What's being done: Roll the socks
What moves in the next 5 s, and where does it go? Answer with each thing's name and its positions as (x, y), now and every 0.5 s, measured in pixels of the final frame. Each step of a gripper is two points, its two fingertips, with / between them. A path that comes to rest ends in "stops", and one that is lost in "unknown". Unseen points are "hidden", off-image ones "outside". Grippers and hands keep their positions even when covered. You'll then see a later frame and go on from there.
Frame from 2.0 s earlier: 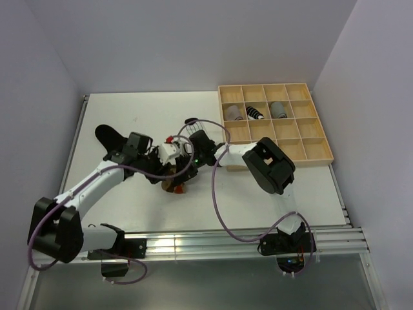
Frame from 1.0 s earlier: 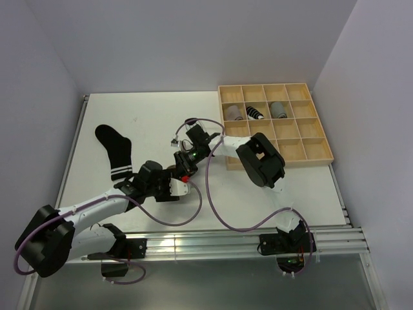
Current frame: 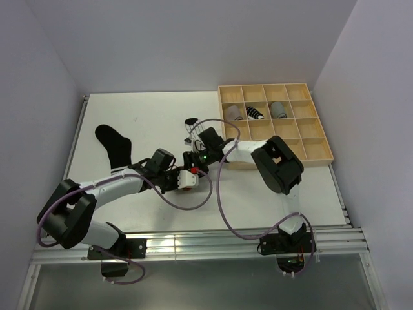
brown and red argyle sock: (181, 180) (179, 185) (177, 188) (172, 198) hidden hidden hidden hidden hidden (166, 184) (173, 177)
robot's left gripper: (178, 184)/(178, 188) (174, 187)/(174, 191) (174, 192)/(174, 194) (167, 202)/(167, 203) (166, 202)/(166, 202) (166, 201)/(166, 202) (165, 202)/(165, 202) (165, 195)/(165, 197) (168, 171)/(169, 173) (158, 151)/(160, 153) (155, 151)/(156, 152)
robot's right gripper: (182, 182)/(189, 181) (197, 174)/(206, 173) (201, 179)/(210, 173) (171, 199)/(179, 186) (174, 209)/(180, 194) (170, 211)/(175, 196) (167, 207)/(172, 194) (168, 202)/(171, 193) (170, 196)/(173, 188) (169, 191)/(173, 185) (174, 185)/(179, 182)

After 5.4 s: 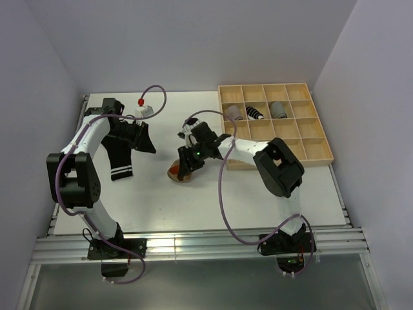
brown and red argyle sock: (179, 172) (220, 124) (285, 127) hidden hidden hidden (282, 131) stops
robot's left gripper: (155, 150)/(156, 151) (155, 149)/(157, 150) (158, 137)/(159, 139) (160, 135)/(160, 136) (160, 135)/(161, 137) (160, 136)/(161, 137) (160, 137)/(160, 138) (160, 138)/(161, 139) (162, 139)/(164, 141) (165, 143)/(170, 147) (194, 140)/(201, 150)
robot's right gripper: (179, 175)/(184, 173) (220, 129)/(226, 129) (282, 124)/(291, 125) (290, 134)/(297, 134) (294, 125)/(301, 125) (282, 133)/(289, 132) (278, 134)/(285, 133) (277, 135)/(284, 137) (276, 133)/(287, 137) (276, 129)/(289, 134) (279, 119)/(292, 125)

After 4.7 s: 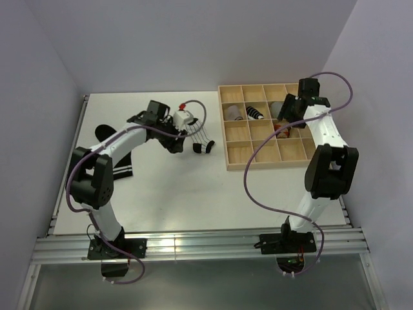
white pinstriped sock with black toe: (199, 136) (199, 136) (199, 136) (199, 136) (198, 138) (188, 158) (176, 181) stops
robot's left gripper: (176, 143)/(183, 150) (201, 146)/(206, 157) (205, 142)/(209, 153) (207, 148)/(209, 153) (203, 152)/(203, 152) (189, 177)/(189, 177) (178, 194)/(178, 194) (177, 194)/(177, 194) (176, 194)/(176, 194) (174, 193)/(174, 193) (178, 182)/(178, 183)
robot's right gripper: (280, 120)/(293, 126) (276, 125)/(289, 130) (277, 125)/(290, 130) (272, 126)/(284, 131) (268, 128)/(280, 132) (239, 139)/(251, 139) (195, 182)/(204, 174) (174, 199)/(180, 189) (175, 199)/(179, 192) (175, 193)/(175, 192) (178, 191)/(178, 191)

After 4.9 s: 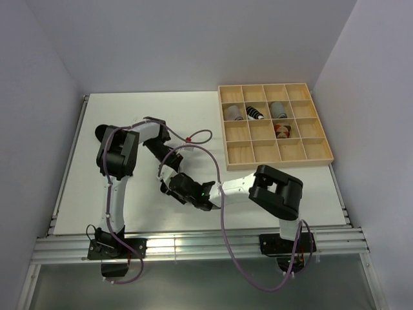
white pinstriped sock with black toe: (174, 180) (177, 178) (181, 172) (182, 170) (182, 167) (183, 166) (183, 166) (183, 166) (184, 166) (184, 167) (181, 172)
robot's left gripper: (177, 185)/(177, 186) (174, 165)/(175, 166) (160, 156)/(163, 160) (173, 170)/(175, 180) (177, 173)/(179, 183) (180, 162)/(182, 170) (179, 167)/(181, 178) (180, 171)/(182, 179) (181, 176)/(181, 176) (177, 176)/(177, 176) (176, 186)/(176, 186)
robot's right gripper: (177, 191)/(177, 191) (184, 193)/(184, 193) (187, 187)/(187, 187) (184, 183)/(184, 183) (185, 180)/(185, 180) (185, 180)/(185, 180) (186, 180)/(186, 180) (186, 180)/(186, 180) (186, 180)/(186, 180) (197, 173)/(202, 173) (180, 185)/(186, 180)

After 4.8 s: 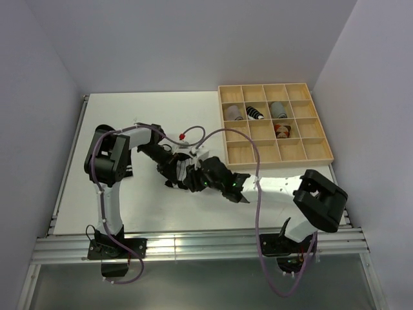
robot's left gripper: (177, 183)/(177, 183) (175, 190)/(175, 190) (173, 191)/(173, 191) (173, 187)/(174, 187) (174, 165)/(175, 167) (168, 161)/(172, 170) (177, 171)/(179, 182) (179, 177)/(181, 185) (182, 178)/(182, 178) (177, 184)/(177, 184) (174, 191)/(174, 191)
robot's right gripper: (184, 180)/(190, 177) (174, 194)/(180, 186) (174, 199)/(178, 191) (178, 192)/(179, 191) (184, 190)/(184, 190) (183, 185)/(183, 185) (184, 185)/(184, 185) (184, 185)/(185, 185) (186, 182)/(190, 182) (195, 178)/(203, 174) (177, 196)/(184, 186)

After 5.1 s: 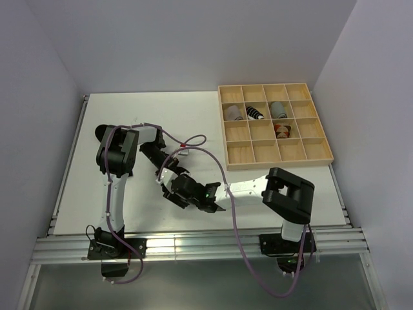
robot's left gripper: (174, 191)/(174, 191) (174, 191)/(174, 191) (167, 157)/(168, 159) (151, 147)/(158, 152) (167, 167)/(172, 178) (171, 174)/(174, 184) (177, 181)/(177, 181) (177, 176)/(177, 176) (176, 181)/(176, 181) (176, 183)/(176, 183) (172, 179)/(174, 180)
robot's right gripper: (176, 197)/(181, 187) (178, 192)/(179, 190) (179, 188)/(180, 187) (178, 185)/(179, 185) (179, 184)/(180, 184) (180, 184)/(181, 184) (181, 185)/(183, 185) (197, 180)/(203, 178) (183, 184)/(190, 177) (180, 188)/(184, 181) (181, 183)/(181, 182)

